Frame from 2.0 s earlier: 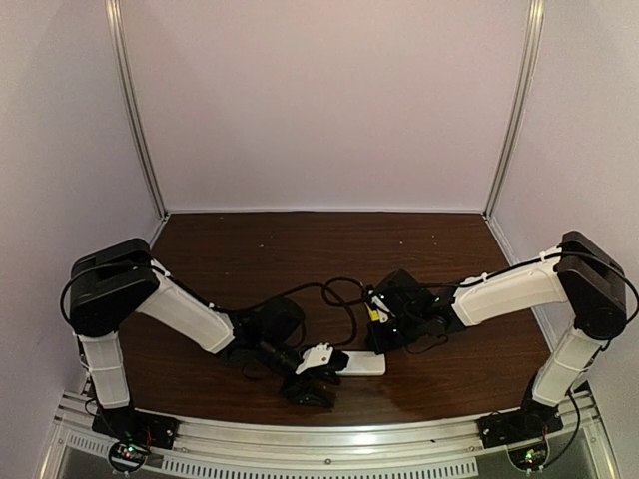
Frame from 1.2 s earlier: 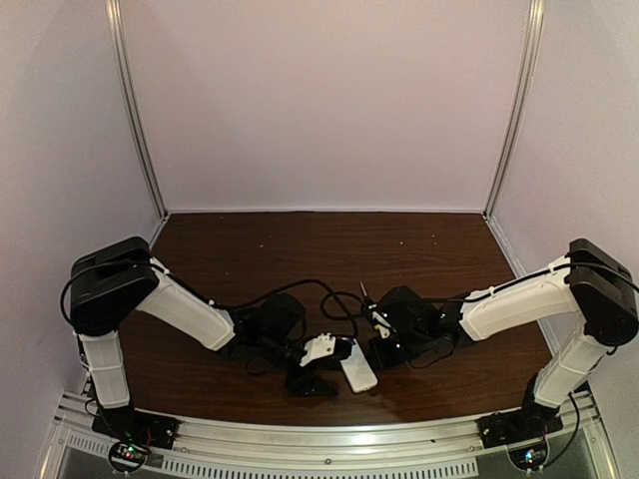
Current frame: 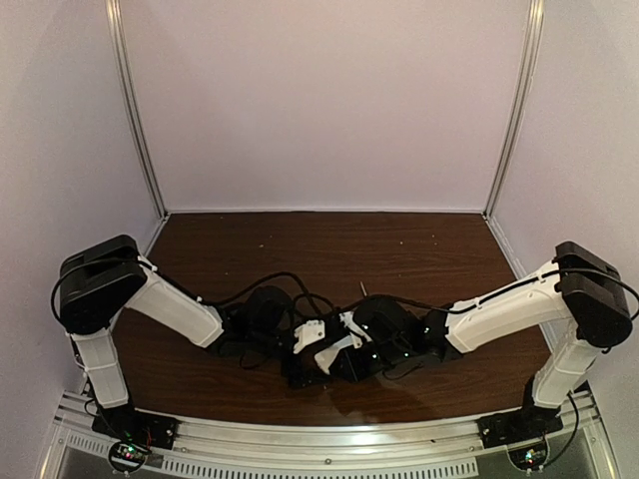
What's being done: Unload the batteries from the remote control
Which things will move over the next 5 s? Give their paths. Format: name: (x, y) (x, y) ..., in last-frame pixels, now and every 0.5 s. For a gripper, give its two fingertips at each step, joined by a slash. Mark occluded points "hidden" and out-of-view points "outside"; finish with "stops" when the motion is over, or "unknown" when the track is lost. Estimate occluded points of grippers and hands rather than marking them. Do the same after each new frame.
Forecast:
yellow-handled screwdriver: (370, 305) (370, 305) (370, 305) (370, 305) (370, 305) (369, 305) (362, 310) (348, 328) (341, 364) (337, 375) (334, 374)
robot's left gripper: (330, 343)/(331, 380) (326, 340)/(330, 376) (310, 315)/(323, 354) (297, 306)/(314, 344) (295, 303)/(314, 342) (293, 302)/(312, 340) (292, 305)/(308, 346) (297, 319)/(303, 364) (302, 337)/(297, 383) (316, 358)/(305, 390) (316, 367)/(311, 382)
robot's right gripper: (330, 371)/(333, 370) (358, 313)/(375, 310) (381, 310)/(404, 308) (372, 316)/(389, 313) (370, 320)/(382, 317) (373, 319)/(378, 318) (371, 307)/(376, 307) (361, 343)/(365, 340) (363, 381)/(366, 375) (351, 386)/(353, 380) (348, 387)/(350, 381)

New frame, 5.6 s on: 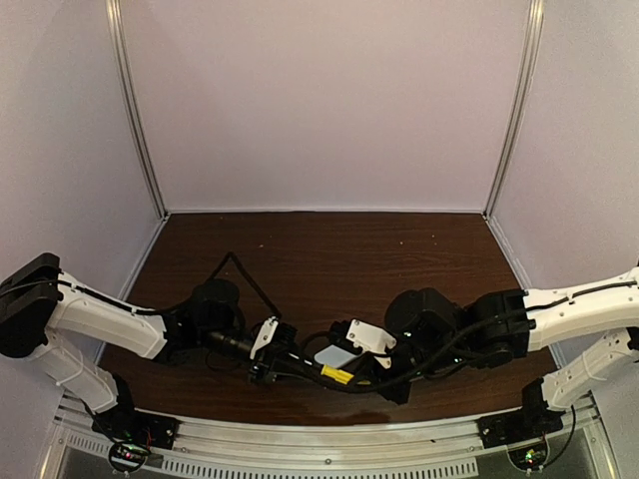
yellow-handled screwdriver: (332, 372) (332, 377) (330, 376) (324, 365) (318, 356) (313, 349) (313, 347) (312, 347) (310, 349) stops
robot's left gripper: (316, 366)/(312, 380) (315, 366)/(313, 373) (313, 372)/(312, 373) (311, 362)/(310, 363) (302, 352)/(301, 353) (300, 348)/(300, 350) (300, 347)/(300, 349) (299, 347)/(299, 349) (298, 349)/(298, 351) (298, 350)/(297, 352) (302, 330)/(298, 360)
robot's right gripper: (350, 384)/(352, 378) (352, 387)/(354, 381) (350, 395)/(356, 378) (338, 385)/(356, 349) (334, 354)/(352, 328) (313, 357)/(323, 339) (311, 355)/(317, 343) (311, 354)/(316, 345) (309, 358)/(315, 347) stops

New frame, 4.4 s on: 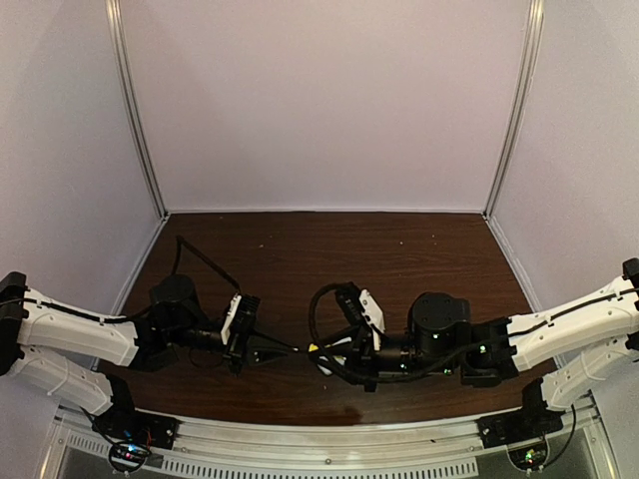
white remote control: (344, 352) (344, 352) (344, 352) (344, 352) (344, 352) (344, 352) (344, 352) (344, 352) (344, 352) (340, 350) (328, 339)
yellow-handled screwdriver: (310, 350) (310, 352) (339, 339) (378, 322) (409, 312) (418, 309) (418, 310) (419, 310) (421, 310) (428, 306) (434, 296)
robot's left gripper: (298, 350)/(297, 351) (300, 342)/(298, 357) (297, 304)/(304, 350) (286, 297)/(306, 335) (302, 309)/(317, 347) (314, 321)/(327, 356) (327, 326)/(345, 359) (334, 334)/(353, 363) (338, 343)/(349, 360) (332, 342)/(341, 363) (324, 328)/(331, 351)
robot's right gripper: (309, 357)/(314, 349) (308, 356)/(311, 350) (336, 337)/(340, 333) (371, 324)/(376, 321) (406, 311)/(411, 309) (414, 310)/(420, 307) (414, 311)/(419, 309) (416, 311)/(421, 310) (417, 311)/(422, 309) (424, 306)/(429, 304) (429, 296)/(434, 294)

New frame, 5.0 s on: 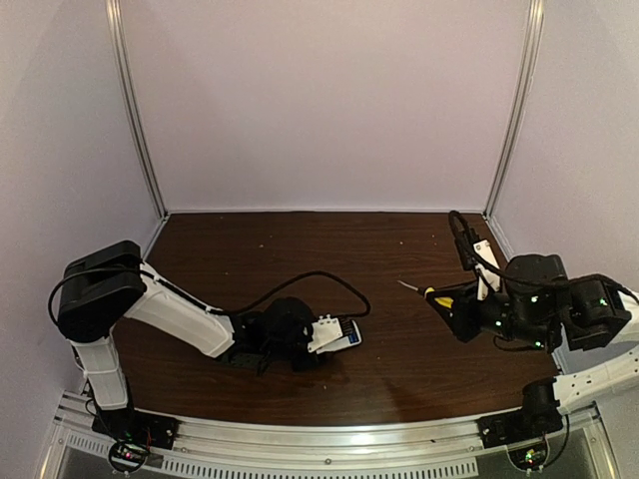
white remote control: (329, 339) (329, 330) (332, 337) (333, 351) (330, 353) stops
yellow-handled screwdriver: (434, 296) (429, 297) (423, 303) (412, 318) (400, 332) (389, 344) (385, 342) (375, 346) (369, 350) (366, 351) hidden
robot's left gripper: (324, 329)/(331, 352) (321, 316)/(330, 339) (330, 324)/(336, 348) (330, 340)/(331, 365) (328, 344)/(328, 370) stops
robot's right gripper: (429, 296)/(434, 294) (428, 294)/(433, 291) (421, 300)/(426, 296) (408, 327)/(412, 322) (393, 343)/(397, 337) (386, 346)/(390, 341) (381, 341)/(385, 335) (375, 346)/(379, 340) (373, 350)/(377, 345) stops

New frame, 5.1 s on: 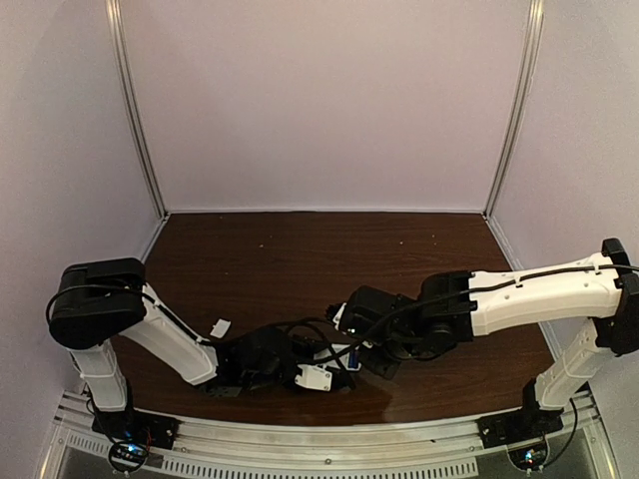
robot's left gripper: (328, 344)/(326, 367) (330, 344)/(327, 367) (330, 343)/(327, 366) (331, 343)/(328, 366) (331, 342)/(329, 365) (333, 342)/(331, 365) (338, 344)/(335, 367) (341, 346)/(338, 370) stops

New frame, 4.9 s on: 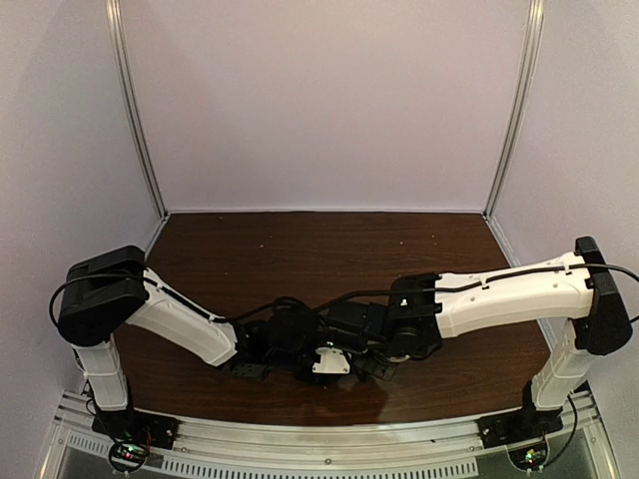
white remote control: (335, 352) hidden hidden hidden (335, 350) (331, 346) (328, 343) (326, 342) (323, 340) (320, 338) (316, 335)
yellow-handled screwdriver: hidden hidden hidden hidden hidden hidden (354, 319) (353, 317) (351, 311) (349, 305) (344, 298)
robot's left gripper: (344, 347)/(341, 371) (344, 347)/(341, 372) (344, 347)/(341, 372) (343, 346)/(340, 370) (336, 340)/(335, 364) (330, 334)/(329, 358) (328, 333)/(327, 357) (326, 333)/(326, 356) (324, 331)/(324, 354) (322, 330)/(322, 353) (324, 325)/(325, 348)
robot's right gripper: (376, 353)/(378, 348) (376, 354)/(378, 348) (377, 355)/(381, 349) (377, 353)/(380, 347) (371, 342)/(374, 336) (367, 329)/(370, 324) (364, 327)/(367, 322) (362, 326)/(366, 321) (360, 321)/(364, 316) (357, 316)/(361, 312) (350, 306)/(354, 302)

